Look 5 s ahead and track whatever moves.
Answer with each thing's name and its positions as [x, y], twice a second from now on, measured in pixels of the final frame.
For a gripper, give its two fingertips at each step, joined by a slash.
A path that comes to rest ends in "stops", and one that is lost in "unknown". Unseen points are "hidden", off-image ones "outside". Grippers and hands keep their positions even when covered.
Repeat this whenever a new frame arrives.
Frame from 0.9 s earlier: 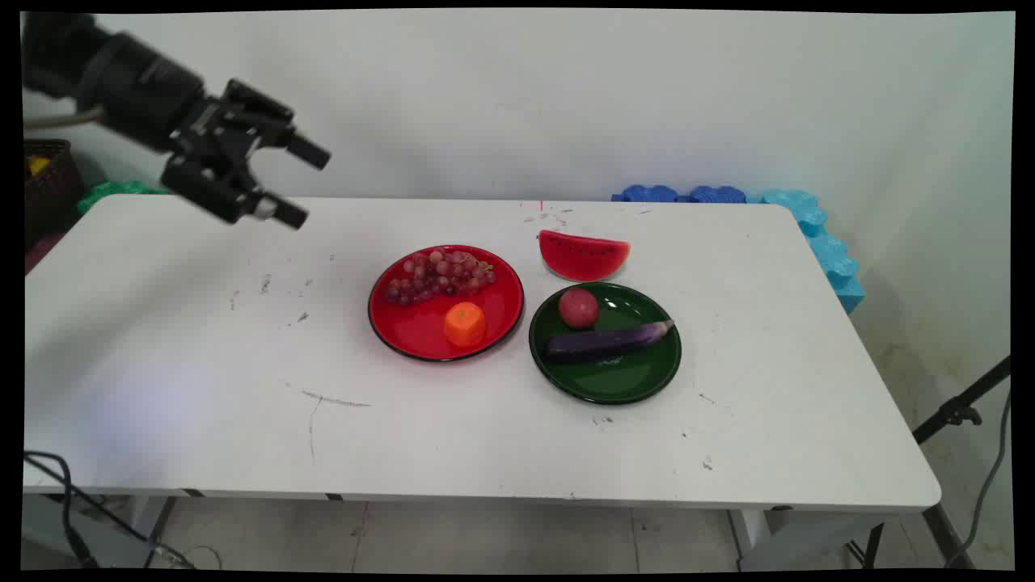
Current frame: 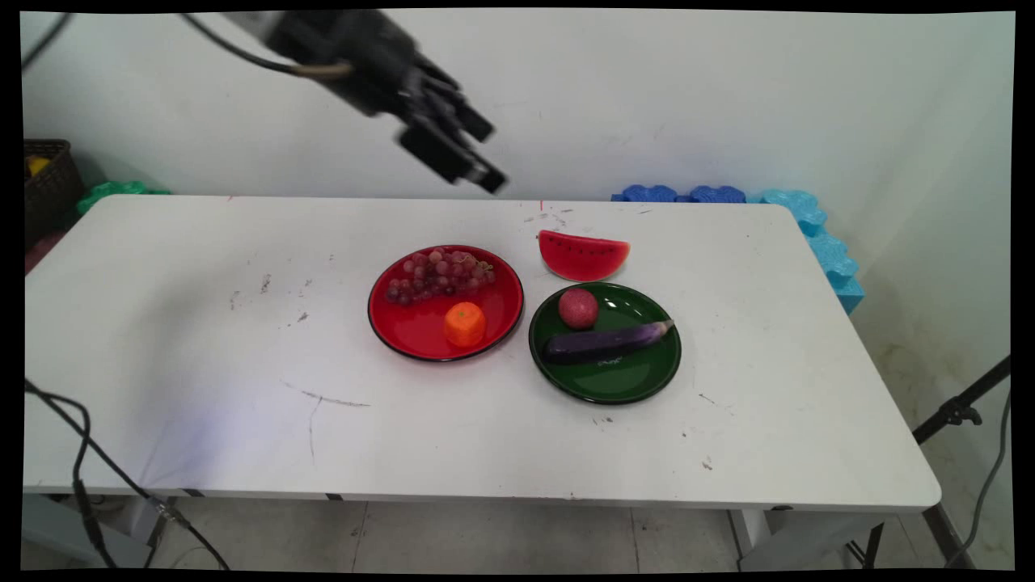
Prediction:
purple eggplant: [606, 341] [606, 341] [606, 341] [606, 341] [606, 340] [601, 336] [594, 328] [586, 321] [533, 358] [498, 397] [491, 422]
black robot gripper: [488, 133]/[500, 184] [540, 195]/[549, 240] [591, 258]/[598, 295] [618, 300]/[624, 334] [622, 319]/[628, 346] [619, 321]/[625, 341] [614, 313]/[620, 333] [610, 305]/[615, 326] [558, 342]/[557, 366] [525, 377]/[521, 411] [521, 396]/[517, 443]

